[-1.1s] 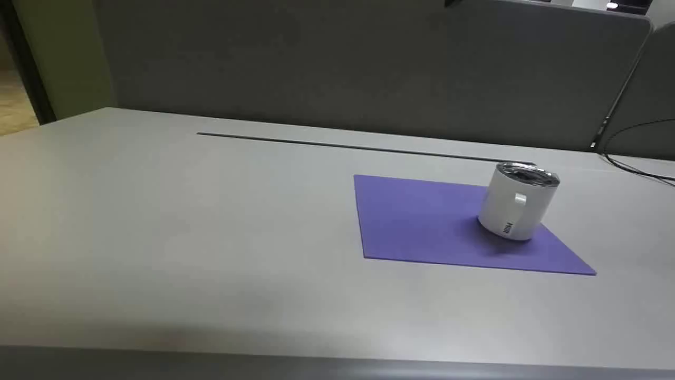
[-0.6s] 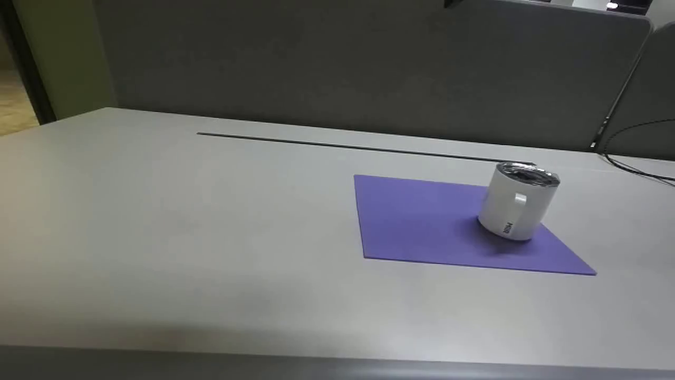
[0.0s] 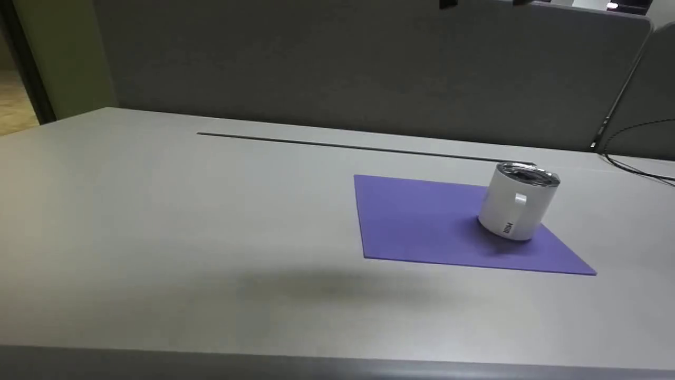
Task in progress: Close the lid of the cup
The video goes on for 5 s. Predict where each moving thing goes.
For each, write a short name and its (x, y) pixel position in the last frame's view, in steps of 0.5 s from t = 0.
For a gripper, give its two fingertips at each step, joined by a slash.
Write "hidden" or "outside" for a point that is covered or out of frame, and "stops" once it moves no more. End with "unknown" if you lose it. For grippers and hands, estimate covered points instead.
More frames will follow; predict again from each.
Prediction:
black two-finger gripper: (447, 7)/(521, 3) (539, 14)/(593, 16) (540, 23)/(591, 24) (554, 89)/(582, 89) (556, 123)/(573, 123) (554, 147)/(564, 148) (544, 163)/(552, 164) (535, 171)/(542, 172) (530, 177)/(537, 178) (520, 176)/(527, 178) (520, 165)/(527, 167)

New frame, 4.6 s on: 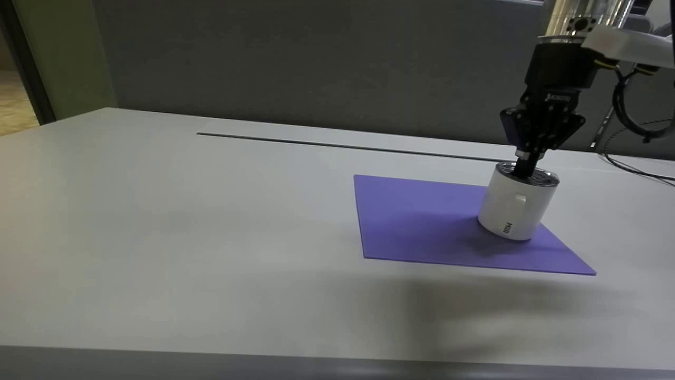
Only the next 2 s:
black two-finger gripper: (518, 175)/(525, 177) (520, 162)/(527, 164) (524, 146)/(530, 147) (531, 118)/(554, 119) (534, 103)/(575, 104)

